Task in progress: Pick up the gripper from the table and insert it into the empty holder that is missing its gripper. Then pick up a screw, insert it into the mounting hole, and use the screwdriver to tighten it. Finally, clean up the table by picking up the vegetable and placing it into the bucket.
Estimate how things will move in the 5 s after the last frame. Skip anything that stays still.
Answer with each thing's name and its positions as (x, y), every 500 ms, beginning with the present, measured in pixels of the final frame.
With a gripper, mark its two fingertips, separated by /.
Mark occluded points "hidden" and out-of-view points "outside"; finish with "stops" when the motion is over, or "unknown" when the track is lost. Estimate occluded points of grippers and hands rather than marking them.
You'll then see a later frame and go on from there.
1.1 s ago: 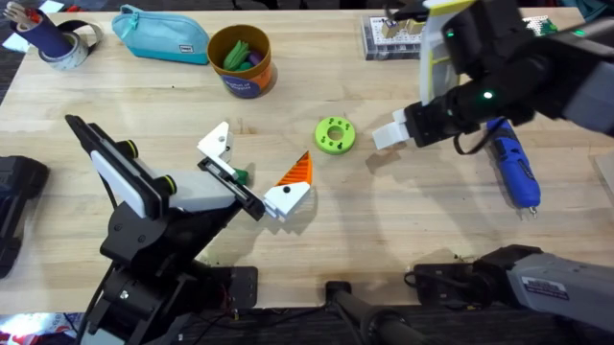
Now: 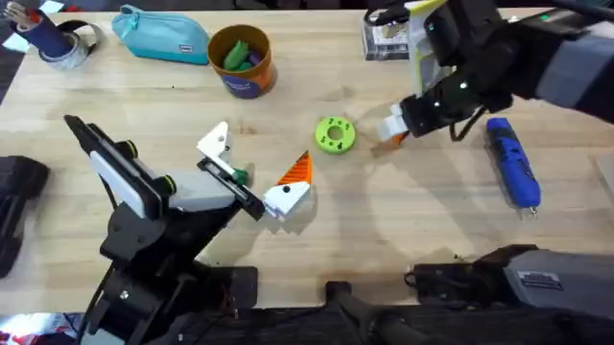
orange gripper finger: (398, 137) (399, 132) (404, 111) (377, 83) (333, 115) (297, 141) (289, 144) (278, 154) (275, 152) (268, 147) (261, 143)
left gripper: (226, 122)/(309, 150) (226, 122)/(309, 150) (226, 122)/(309, 150) (230, 123)/(311, 155) (249, 131)/(324, 178) (265, 137)/(334, 196) (265, 137)/(335, 196) (264, 136)/(334, 195) (262, 135)/(333, 193) (255, 132)/(328, 184) (248, 129)/(323, 174)
right gripper: (394, 145)/(400, 140) (398, 139)/(403, 136) (401, 121)/(406, 119) (366, 96)/(372, 98) (325, 129)/(331, 131) (292, 155)/(297, 157) (286, 159)/(292, 161) (278, 169)/(284, 171) (275, 167)/(281, 169) (269, 161)/(275, 163) (263, 156)/(269, 158)

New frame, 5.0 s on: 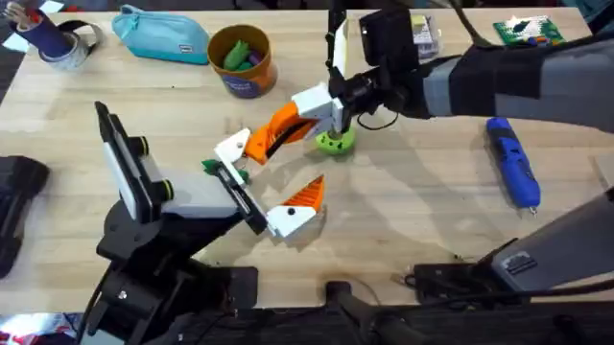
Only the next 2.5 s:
orange gripper finger: (261, 143) (254, 137) (245, 140) (248, 142) (251, 144) (253, 146)
left gripper: (248, 129)/(323, 174) (240, 126)/(318, 166) (235, 125)/(314, 161) (241, 127)/(318, 167) (246, 130)/(323, 173) (249, 131)/(325, 176)
right gripper: (263, 156)/(269, 158) (256, 149)/(262, 152) (230, 159)/(237, 161) (231, 154)/(239, 162) (232, 149)/(241, 164) (233, 146)/(243, 165)

